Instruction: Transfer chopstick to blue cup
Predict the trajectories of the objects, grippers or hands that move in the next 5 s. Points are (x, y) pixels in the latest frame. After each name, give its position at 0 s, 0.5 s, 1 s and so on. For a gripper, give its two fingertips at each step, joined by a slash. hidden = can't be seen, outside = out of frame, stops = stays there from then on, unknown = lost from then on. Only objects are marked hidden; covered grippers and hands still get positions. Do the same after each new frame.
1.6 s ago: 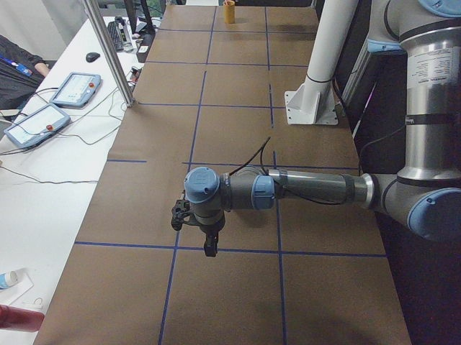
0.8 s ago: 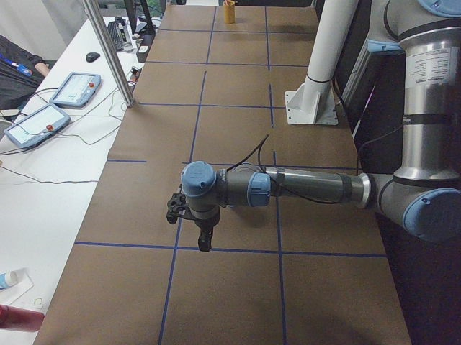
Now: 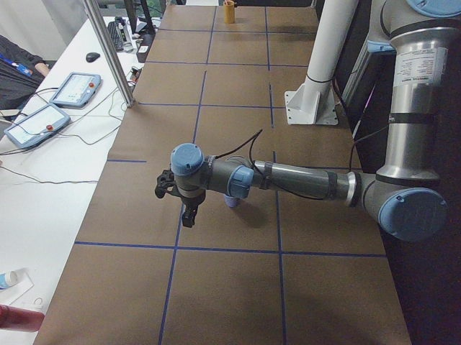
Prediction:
blue cup: (232, 195) (232, 195) (232, 195) (231, 193) (230, 189) (228, 185) (225, 163) (219, 124) (221, 103) (229, 95) (230, 96)
robot's left gripper: (192, 224)/(200, 201) (210, 209)/(213, 188) (222, 208)/(224, 188) (226, 209)/(229, 189) (229, 207)/(232, 193) (229, 198)/(229, 198) (216, 174)/(216, 173) (211, 126)/(211, 125) (225, 101)/(225, 101) (231, 99)/(230, 99) (232, 101)/(231, 101)

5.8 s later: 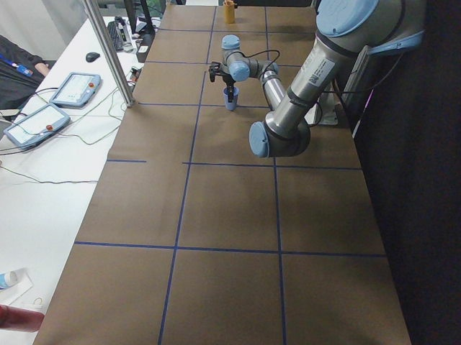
robot's left gripper: (230, 102)/(230, 94) (219, 107)/(221, 95) (200, 149)/(208, 134) (211, 212)/(218, 190) (225, 245)/(228, 221) (224, 255)/(227, 230) stops
robot's right gripper: (235, 14)/(234, 8) (234, 13)/(233, 8) (234, 13)/(233, 8) (234, 13)/(232, 8) (235, 13)/(233, 8) (235, 9)/(235, 4) (227, 2)/outside (222, 3)/outside (222, 4)/outside (221, 5)/(223, 2) (221, 4)/(222, 3)

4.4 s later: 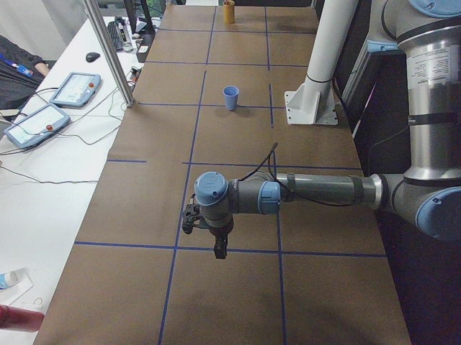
robot's left gripper: (224, 254)/(227, 229) (224, 254)/(227, 229) (224, 253)/(227, 228) (224, 253)/(227, 228) (224, 253)/(227, 228) (224, 253)/(227, 228) (224, 254)/(227, 229) (223, 253)/(226, 227) (219, 249)/(223, 224) (211, 240)/(215, 215) (210, 238)/(215, 213)
robot's right gripper: (221, 5)/(224, 2) (221, 4)/(222, 3) (219, 1)/(219, 1) outside outside outside (209, 8)/(209, 7) (206, 30)/(206, 29) (208, 45)/(208, 45) (219, 57)/(219, 56) (221, 69)/(221, 68)

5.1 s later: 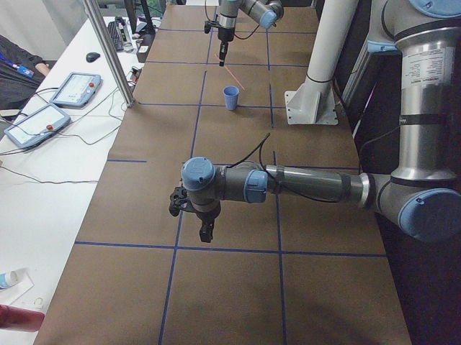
pink chopstick: (230, 72) (227, 74) (225, 76) (224, 80) (224, 84) stops
robot's right gripper: (221, 69)/(221, 69) (213, 67)/(213, 67) (214, 71)/(214, 70) (216, 78)/(217, 77) (215, 82)/(215, 81) (215, 83)/(216, 79) (210, 74)/(212, 66) (202, 54)/(202, 46) (210, 31)/(207, 24) (225, 16)/(221, 9) (234, 13)/(231, 6)

